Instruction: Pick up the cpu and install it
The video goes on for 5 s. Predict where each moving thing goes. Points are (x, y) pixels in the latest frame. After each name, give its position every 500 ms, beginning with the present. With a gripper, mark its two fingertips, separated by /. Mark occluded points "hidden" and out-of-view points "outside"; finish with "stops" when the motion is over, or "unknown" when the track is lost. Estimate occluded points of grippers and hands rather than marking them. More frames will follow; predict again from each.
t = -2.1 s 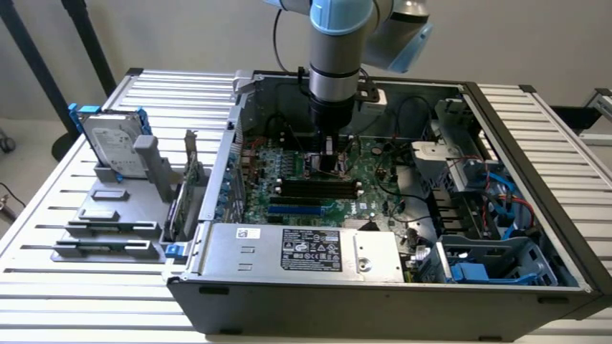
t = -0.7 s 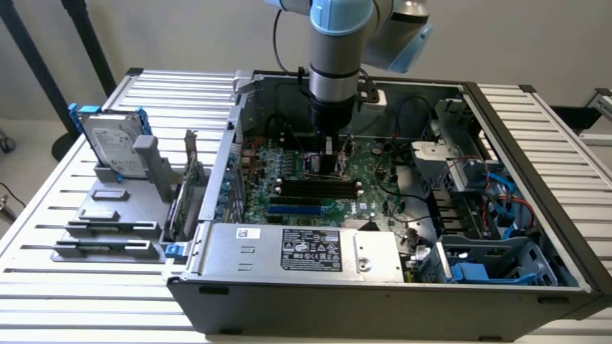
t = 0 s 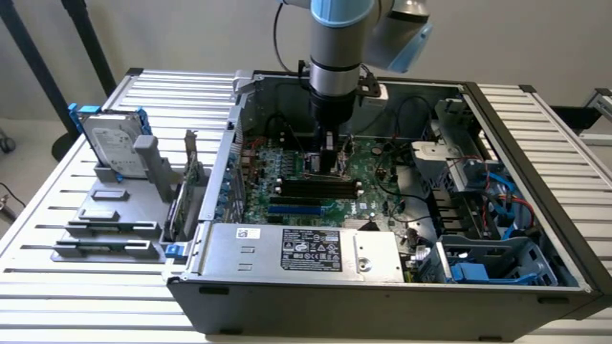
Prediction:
gripper: (325, 172)/(324, 153) (325, 168)/(325, 148) (323, 165)/(323, 145) (317, 162)/(317, 148) (310, 158)/(311, 152) (306, 155)/(306, 154) (306, 155)/(306, 154) (306, 155)/(306, 154) (306, 155)/(306, 154) (309, 151)/(309, 151) (314, 145)/(314, 145)

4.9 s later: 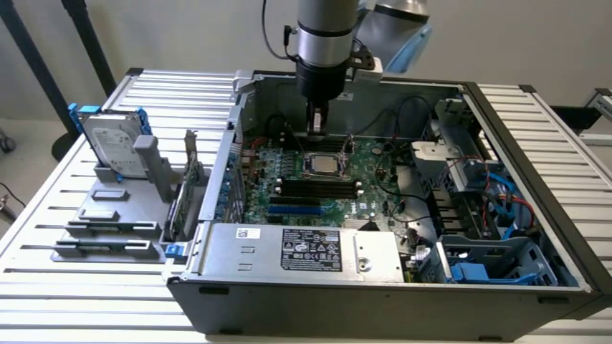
gripper: (313, 146)/(313, 146) (322, 141)/(322, 141) (333, 137)/(333, 137) (345, 136)/(345, 135) (357, 136)/(357, 136) (364, 138)/(364, 138) (364, 141)/(364, 141) (364, 141)/(364, 141) (363, 143)/(363, 142) stops

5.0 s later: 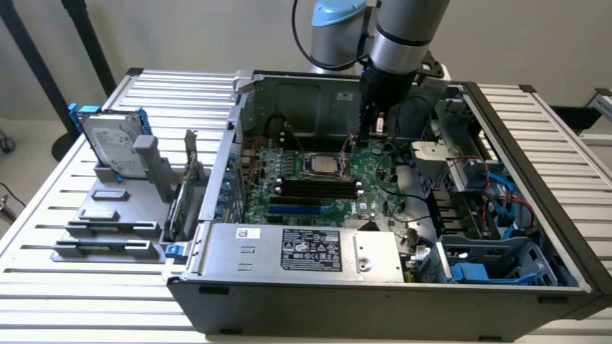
metal CPU socket load plate: (345, 155) (345, 155) (343, 155) (337, 157) (330, 159) (327, 160) stops
gripper: (361, 146)/(361, 146) (360, 145)/(360, 145) (357, 145)/(357, 144) (351, 143)/(351, 143) (344, 143)/(344, 143) (338, 143)/(338, 142) (333, 142)/(333, 142) (326, 143)/(326, 143) (319, 144)/(319, 144) (308, 144)/(308, 144) (297, 143)/(297, 143)

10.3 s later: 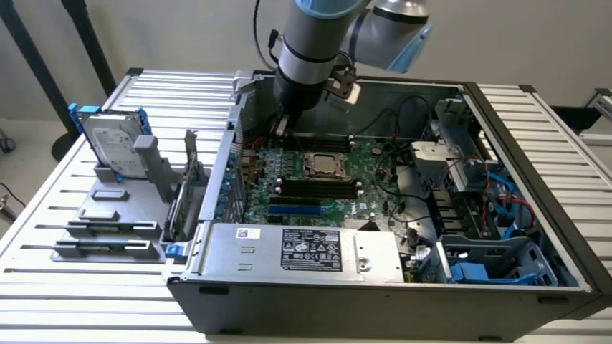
gripper: (283, 138)/(283, 138) (280, 138)/(280, 138) (278, 138)/(278, 137) (277, 137)/(277, 137) (279, 136)/(279, 136) (281, 135)/(281, 134) (284, 134)/(284, 133) (287, 133)/(287, 133) (290, 132)/(290, 132) stops

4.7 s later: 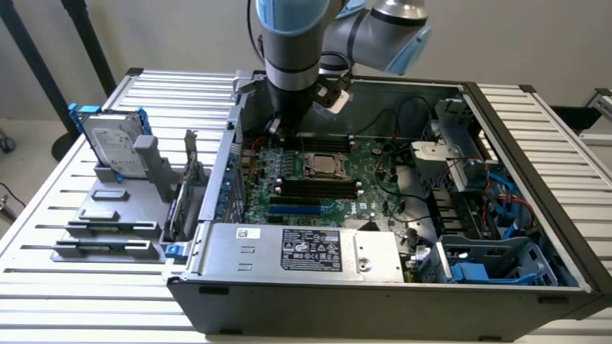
thin metal socket lever: (301, 137) (303, 136) (305, 136) (309, 136) (316, 137) stops
gripper: (293, 132)/(293, 132) (295, 131)/(295, 131) (297, 131)/(297, 131) (299, 131)/(299, 131) (302, 131)/(302, 131) (303, 131)/(303, 131) (304, 132)/(304, 132) (304, 136)/(304, 136) (304, 140)/(304, 140) stops

